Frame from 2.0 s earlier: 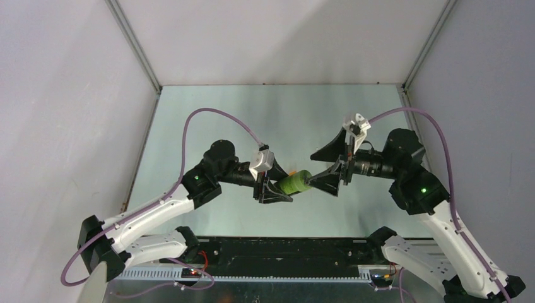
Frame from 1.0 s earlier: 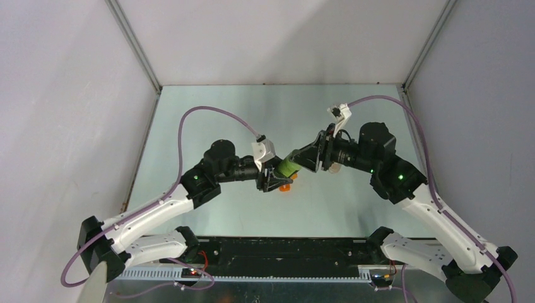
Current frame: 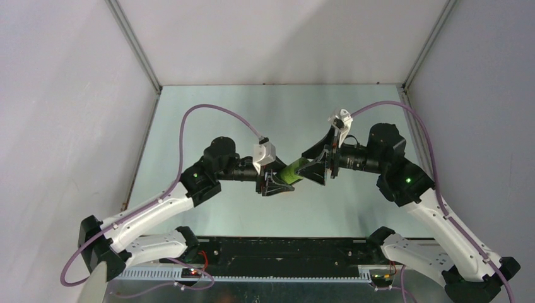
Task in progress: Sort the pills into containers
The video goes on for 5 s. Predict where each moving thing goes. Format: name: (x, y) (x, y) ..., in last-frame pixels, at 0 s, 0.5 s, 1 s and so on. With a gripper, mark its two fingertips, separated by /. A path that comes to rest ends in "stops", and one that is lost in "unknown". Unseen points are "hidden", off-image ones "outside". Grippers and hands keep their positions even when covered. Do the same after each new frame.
green pill bottle: (293, 172) (291, 167) (291, 169) (292, 170) (293, 168) (292, 162) (291, 156) (296, 151) (301, 148) stops
robot's left gripper: (294, 174)/(295, 188) (291, 171)/(294, 184) (289, 161)/(294, 173) (294, 178)/(295, 192) (292, 173)/(294, 186) (284, 162)/(290, 174) (285, 161)/(291, 173) (260, 149)/(280, 163) (248, 153)/(269, 155) (257, 172)/(277, 171) (264, 174)/(286, 173)
robot's right gripper: (295, 169)/(302, 154) (293, 161)/(298, 154) (294, 143)/(312, 137) (302, 178)/(309, 156) (295, 166)/(299, 158) (287, 151)/(303, 144) (284, 157)/(293, 153) (302, 140)/(314, 137) (297, 146)/(308, 142) (295, 150)/(312, 145) (309, 154)/(326, 154)

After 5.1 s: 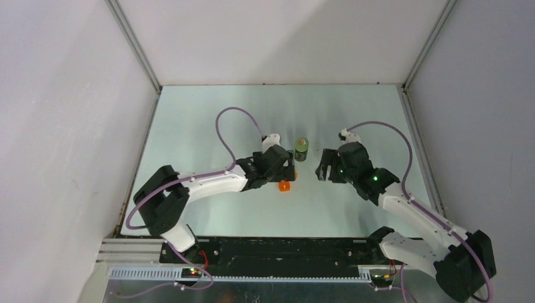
robot's left gripper: (270, 172)/(293, 172) (274, 175)/(297, 174) (276, 178)/(298, 172) (276, 179)/(296, 169) (277, 179)/(296, 167) (277, 181)/(296, 168) (278, 180)/(294, 169) (277, 182)/(289, 175) stops
robot's right gripper: (317, 171)/(335, 172) (330, 180)/(351, 182) (329, 180)/(349, 183) (329, 180)/(349, 182) (328, 179)/(348, 182) (328, 179)/(347, 181) (328, 180)/(347, 181) (328, 180)/(347, 181) (328, 180)/(347, 181) (327, 181)/(345, 182) (322, 182)/(341, 183)

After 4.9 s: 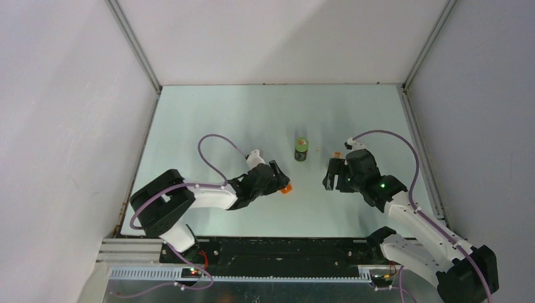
orange pill box: (284, 186) (283, 185) (286, 183) (286, 184) (284, 187) hidden hidden hidden hidden (274, 184) (271, 180)
robot's left gripper: (275, 184)/(288, 179) (263, 178)/(278, 171) (257, 178)/(274, 173) (241, 172)/(257, 163) (234, 170)/(251, 159) (232, 170)/(248, 159) (231, 171)/(248, 159) (232, 171)/(248, 159) (234, 172)/(250, 161) (255, 173)/(268, 161) (268, 173)/(279, 163)
robot's right gripper: (324, 182)/(342, 183) (308, 181)/(326, 177) (297, 179)/(316, 174) (288, 188)/(308, 181) (278, 187)/(299, 178) (286, 188)/(297, 183) (285, 191)/(299, 184) (288, 191)/(297, 185) (288, 187)/(296, 181) (279, 194)/(285, 186) (275, 190)/(280, 180)

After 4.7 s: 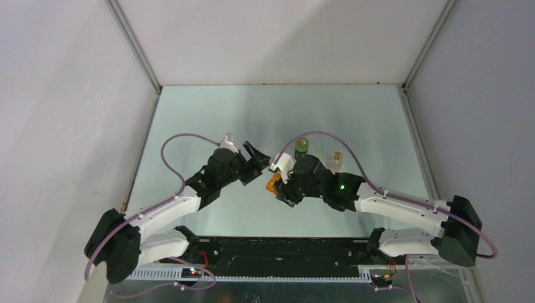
orange pill box: (274, 184) (271, 178) (276, 171) (280, 165) (278, 165) (278, 167) (293, 174) (294, 175) (295, 175) (297, 176) (299, 177)
robot's left gripper: (261, 171)/(274, 160) (269, 171)/(280, 161) (272, 166)/(279, 159) (273, 163)/(278, 157) (276, 159)/(277, 157) (272, 166)/(279, 158) (255, 168)/(267, 157) (259, 178)/(272, 171) (266, 176)/(278, 171) (268, 177)/(280, 171) (279, 172)/(292, 167)
robot's right gripper: (277, 196)/(283, 187) (275, 189)/(281, 180) (280, 181)/(287, 172) (281, 174)/(288, 168) (277, 173)/(285, 168) (277, 173)/(285, 168) (294, 179)/(302, 175) (293, 184)/(300, 180) (297, 183)/(306, 179) (294, 188)/(311, 181) (304, 177)/(317, 175)

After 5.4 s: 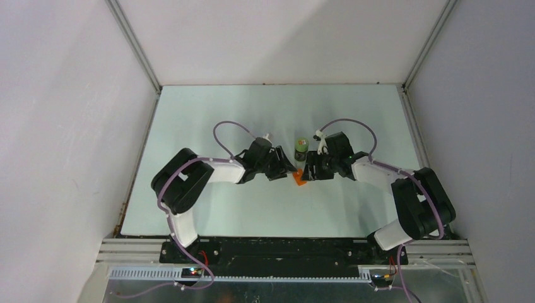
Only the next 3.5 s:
robot's left gripper: (287, 175)/(296, 170) (291, 174)/(297, 171) (292, 174)/(297, 172) (293, 173)/(296, 171) (293, 172)/(296, 171) (273, 167)/(292, 160) (227, 155)/(250, 149) (181, 168)/(203, 163)
robot's right gripper: (302, 178)/(312, 177) (302, 178)/(310, 178) (299, 177)/(309, 176) (297, 176)/(306, 176) (296, 175)/(303, 175) (307, 159)/(323, 159) (365, 149)/(390, 153) (406, 161)/(434, 169)

